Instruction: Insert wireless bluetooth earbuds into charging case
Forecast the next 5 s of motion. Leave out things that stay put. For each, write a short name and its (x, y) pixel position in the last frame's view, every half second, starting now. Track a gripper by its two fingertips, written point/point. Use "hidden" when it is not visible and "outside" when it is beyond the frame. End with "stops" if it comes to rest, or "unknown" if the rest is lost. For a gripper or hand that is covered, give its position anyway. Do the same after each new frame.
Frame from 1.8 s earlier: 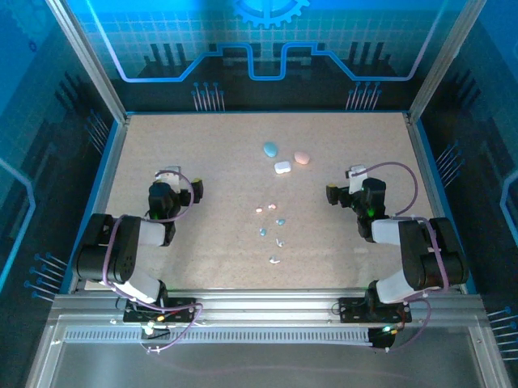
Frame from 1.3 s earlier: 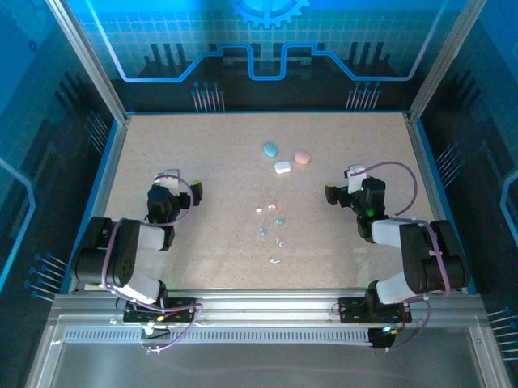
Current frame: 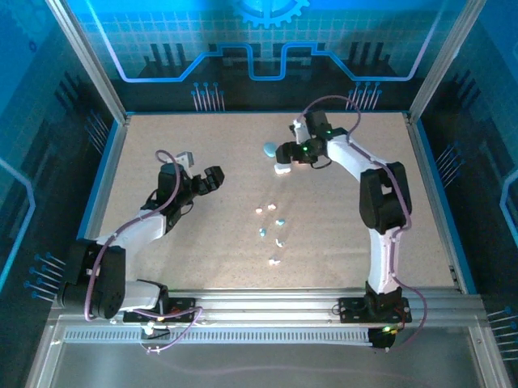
white charging case: (282, 167) (281, 171) (280, 174) (279, 178) (279, 179) hidden hidden hidden (276, 165) stops
robot's left gripper: (195, 176)/(218, 170) (193, 175)/(217, 169) (191, 175)/(215, 170) (191, 175)/(215, 170) (191, 175)/(215, 171) (191, 175)/(215, 171) (191, 175)/(215, 171) (200, 175)/(222, 172) (241, 157)/(254, 160) (266, 166)/(275, 170) (273, 167)/(278, 170)
robot's right gripper: (279, 155)/(295, 156) (266, 152)/(283, 151) (265, 163)/(281, 161) (267, 175)/(282, 170) (270, 177)/(283, 171) (273, 180)/(285, 174) (273, 178)/(285, 174) (275, 176)/(286, 171) (278, 170)/(287, 159) (275, 171)/(284, 158) (275, 173)/(283, 159)

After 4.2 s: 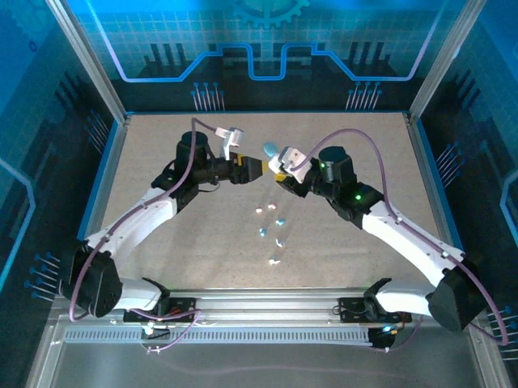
white charging case: (276, 165) (277, 167) (277, 168) (274, 170) (268, 174) (270, 167) (270, 167) (270, 168) (268, 164) (265, 161) (263, 159)
robot's left gripper: (257, 160)/(268, 164) (270, 165)/(276, 168) (274, 168)/(279, 171) (275, 169)/(278, 171) (268, 172)/(270, 175) (271, 163)/(273, 168) (272, 164)/(274, 169) (272, 168)/(273, 173) (268, 162)/(270, 167) (267, 159)/(269, 164) (266, 157)/(270, 164)
robot's right gripper: (278, 169)/(287, 157) (274, 172)/(283, 159) (275, 173)/(283, 159) (275, 173)/(284, 159) (300, 157)/(314, 148) (281, 170)/(290, 162) (278, 162)/(286, 155) (278, 155)/(289, 148) (285, 150)/(293, 155) (271, 153)/(274, 161) (270, 154)/(272, 160)

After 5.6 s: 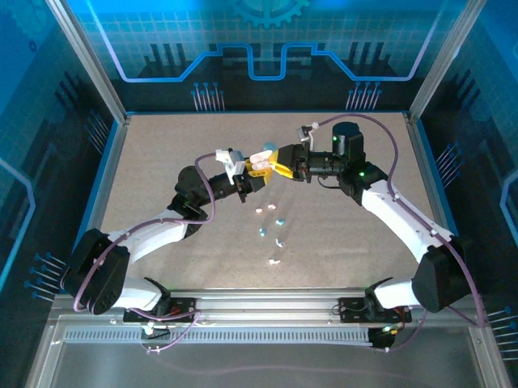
white charging case: (261, 161) (261, 160) (261, 160) (260, 161) (258, 160) (256, 159) (248, 154) (240, 153) (235, 153) stops
robot's left gripper: (268, 161)/(271, 167) (268, 161)/(271, 167) (269, 162)/(272, 168) (268, 160)/(272, 169) (267, 158)/(271, 165) (266, 158)/(269, 164) (250, 155)/(254, 160) (241, 153)/(246, 158) (235, 153)/(240, 158) stops
robot's right gripper: (270, 156)/(273, 162) (268, 161)/(271, 168) (267, 158)/(270, 166) (268, 159)/(269, 164) (270, 156)/(270, 162) (287, 150)/(291, 159) (291, 210)/(300, 214) (272, 249)/(284, 248) (260, 256)/(272, 249) (263, 260)/(274, 253) (262, 264)/(274, 257)

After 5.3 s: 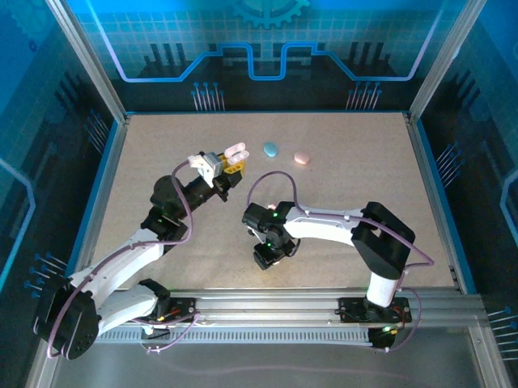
white charging case: (236, 154) (237, 154) (238, 154) (239, 154) (239, 154) (239, 154) (239, 154) (240, 154) (241, 155) (255, 158) (275, 162)
robot's left gripper: (237, 154)/(242, 159) (237, 154)/(242, 159) (239, 155)/(244, 160) (239, 155)/(244, 160) (239, 155)/(244, 160) (239, 155)/(244, 160) (239, 155)/(244, 160) (240, 156)/(245, 160) (240, 156)/(245, 160) (254, 158)/(258, 162) (281, 165)/(285, 170)
robot's right gripper: (262, 262)/(274, 255) (264, 262)/(276, 255) (265, 265)/(276, 259) (264, 265)/(276, 259) (263, 259)/(275, 254) (265, 260)/(276, 255) (266, 259)/(275, 255) (266, 258)/(275, 255) (267, 256)/(274, 254) (285, 195)/(292, 195) (279, 162)/(285, 162)

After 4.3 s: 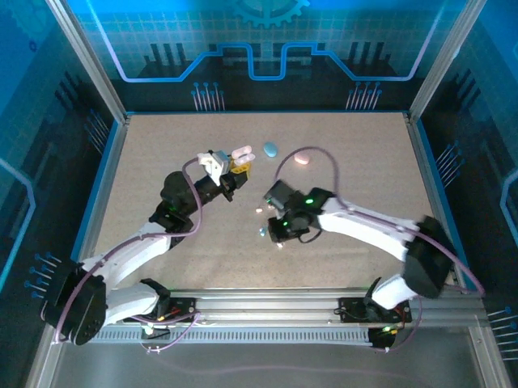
white charging case: (243, 156) (274, 162) (276, 162) (277, 162) (278, 163) (278, 163) (278, 163) (278, 161) (260, 154) (244, 149) (242, 149)
white earbud: hidden hidden hidden hidden hidden hidden hidden (274, 166) (257, 159) (242, 154) (241, 154)
robot's left gripper: (243, 157)/(248, 161) (275, 163)/(279, 168) (281, 163)/(285, 168) (281, 162)/(285, 168) (281, 162)/(285, 167) (282, 163)/(286, 168) (282, 163)/(286, 168) (282, 162)/(286, 168) (259, 152)/(264, 157) (243, 149)/(249, 153) (242, 150)/(248, 155)
robot's right gripper: (272, 232)/(279, 230) (283, 167)/(289, 168) (278, 158)/(284, 158) (276, 154)/(282, 155) (274, 154)/(280, 155) (274, 159)/(282, 160) (274, 159)/(283, 160) (275, 156)/(287, 156) (307, 175)/(318, 177) (281, 234)/(293, 235) (279, 232)/(292, 232)

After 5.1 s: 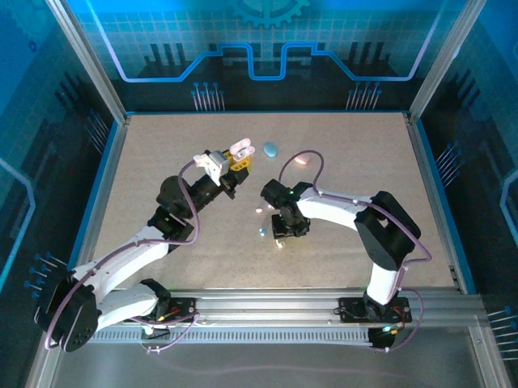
white charging case: (242, 150) (240, 149) (241, 149) (241, 149) (241, 150) (242, 150) (242, 150) (257, 157) (272, 164) (268, 158) (250, 152)
white earbud: (240, 154) (239, 154) (239, 154) (239, 154) (240, 154) (240, 154) (240, 155) (254, 161) (268, 168) (265, 163) (248, 157)
white earbud: (279, 243) (279, 245) (281, 244) (282, 244) (284, 243) (284, 243) (286, 243) (286, 233) (287, 222) (280, 227) (278, 229)
robot's left gripper: (242, 150)/(248, 155) (240, 149)/(246, 154) (240, 150)/(246, 154) (240, 150)/(246, 154) (241, 150)/(247, 155) (242, 150)/(247, 155) (242, 151)/(248, 155) (249, 155)/(253, 160) (274, 166)/(277, 171) (271, 160)/(275, 165) (249, 154)/(254, 158)
robot's right gripper: (279, 232)/(292, 231) (275, 235)/(288, 233) (278, 243)/(292, 240) (277, 240)/(291, 238) (276, 237)/(290, 237) (278, 239)/(288, 239) (280, 239)/(288, 239) (288, 211)/(296, 212) (299, 156)/(308, 155) (310, 165)/(318, 165) (282, 220)/(292, 221)

